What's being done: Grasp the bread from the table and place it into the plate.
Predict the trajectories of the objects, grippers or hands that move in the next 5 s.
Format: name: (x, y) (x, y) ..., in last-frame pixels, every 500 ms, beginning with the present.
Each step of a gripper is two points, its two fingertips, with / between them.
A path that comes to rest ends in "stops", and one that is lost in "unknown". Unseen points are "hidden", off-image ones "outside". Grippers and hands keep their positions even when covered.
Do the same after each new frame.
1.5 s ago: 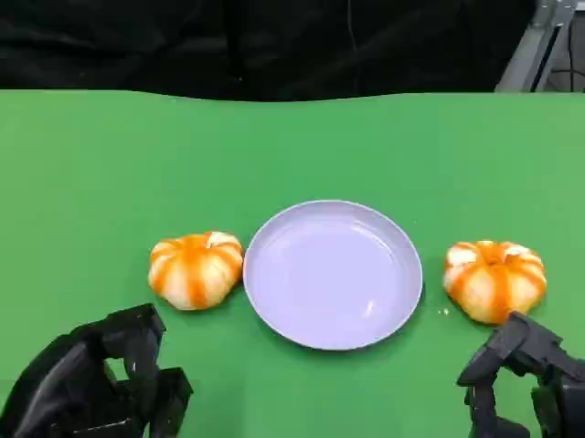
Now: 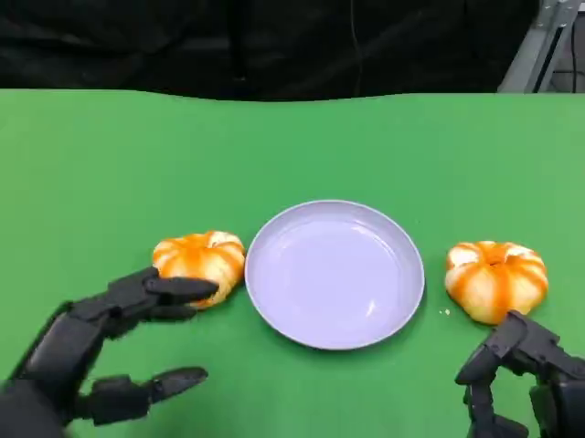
orange-striped bread roll: (196, 271) (196, 271) (196, 271) (196, 271) (196, 271) (198, 268) (198, 264) (195, 225) (267, 201) (317, 237) (333, 275)
left gripper: (207, 373)/(218, 288) (206, 332)/(224, 229) (207, 319)/(227, 223) (204, 311)/(224, 227) (194, 311)/(219, 243) (199, 308)/(220, 241) (212, 297)/(220, 241) (212, 266)/(204, 213) (273, 244)/(273, 188) (313, 282)/(327, 222) (320, 312)/(346, 262)

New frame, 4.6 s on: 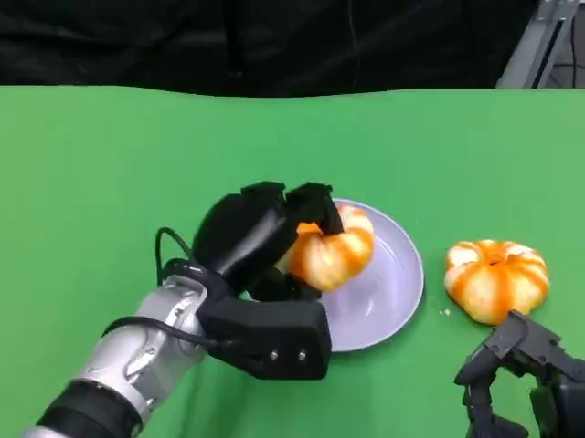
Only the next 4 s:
orange-striped bread roll: (325, 247) (335, 282) (339, 290) (343, 298) stops
left gripper: (320, 293)/(336, 232) (320, 317)/(348, 269) (329, 314)/(350, 240) (338, 312)/(352, 211) (317, 282)/(329, 239) (226, 400)/(214, 336) (184, 435)/(163, 370) (182, 433)/(161, 368) (181, 430)/(160, 367)

